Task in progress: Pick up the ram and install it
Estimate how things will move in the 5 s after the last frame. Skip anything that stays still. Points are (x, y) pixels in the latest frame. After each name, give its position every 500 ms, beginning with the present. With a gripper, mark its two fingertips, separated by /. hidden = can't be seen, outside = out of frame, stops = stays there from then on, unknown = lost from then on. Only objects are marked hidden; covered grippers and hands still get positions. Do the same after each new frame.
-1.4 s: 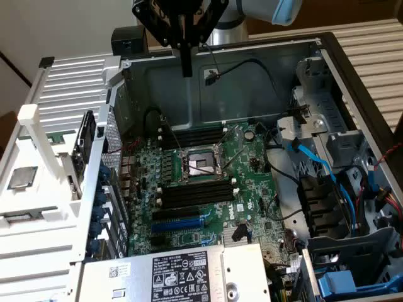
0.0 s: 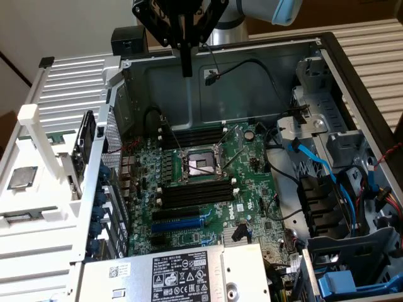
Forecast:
black two-finger gripper: (188, 74)/(188, 77) (175, 76)/(175, 79) (162, 78)/(162, 81) (149, 80)/(149, 83) (136, 82)/(135, 85) (122, 85)/(121, 87) (104, 87)/(103, 90) (86, 90)/(84, 94) (70, 92)/(68, 96) (55, 96)/(53, 100) (40, 101)/(37, 105)

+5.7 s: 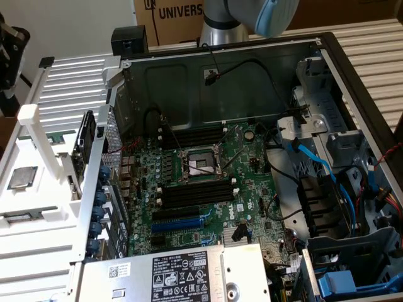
black two-finger gripper: (14, 111)/(10, 116) outside outside outside outside outside outside outside outside outside (2, 137)/(0, 145)

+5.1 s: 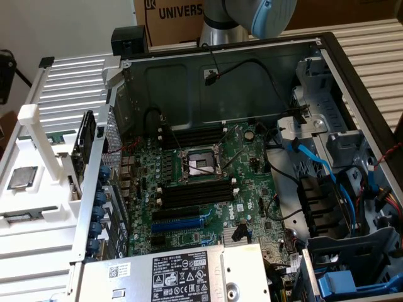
black two-finger gripper: (2, 137)/(0, 145) (7, 142)/(0, 152) (12, 147)/(1, 157) (14, 152)/(2, 163) (16, 157)/(4, 168) (17, 163)/(6, 175) (17, 170)/(6, 183) (16, 178)/(6, 191) (18, 181)/(7, 194) (19, 184)/(9, 197) (20, 186)/(11, 200)

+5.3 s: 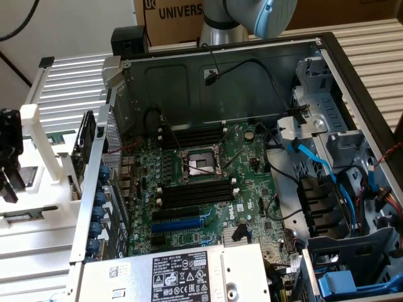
black two-finger gripper: (21, 188)/(12, 202) (21, 189)/(13, 203) (22, 190)/(13, 204) (22, 191)/(14, 205) (22, 192)/(15, 206) (23, 193)/(16, 207) (24, 194)/(18, 208) (26, 196)/(21, 210) (29, 199)/(25, 212) (31, 200)/(27, 214) (31, 201)/(28, 215)

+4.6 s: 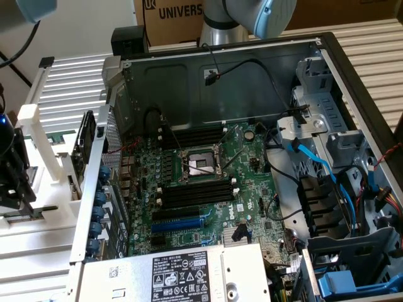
black two-finger gripper: (31, 201)/(28, 214) (32, 201)/(29, 215) (32, 202)/(29, 215) (33, 203)/(30, 216) (33, 203)/(30, 217) (34, 205)/(31, 217) (34, 207)/(32, 216) (35, 208)/(32, 216) stops

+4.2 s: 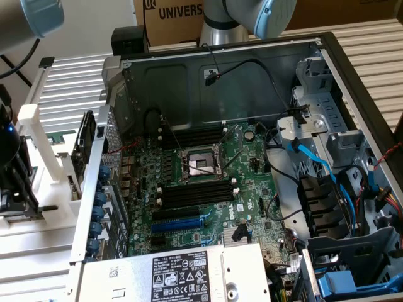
green RAM stick: (28, 215) (28, 214) (28, 214) (28, 214) (28, 213) (26, 211) (20, 200) (11, 185) (3, 167) (2, 154) (5, 145)
black two-finger gripper: (35, 211)/(33, 215) (35, 211)/(34, 215) (36, 211)/(34, 215) (36, 212)/(34, 215) (36, 212)/(35, 215) (33, 209)/(32, 213) (25, 197)/(23, 201) (15, 181)/(12, 186) (7, 163)/(4, 169) (6, 150)/(3, 155) (9, 141)/(6, 146)

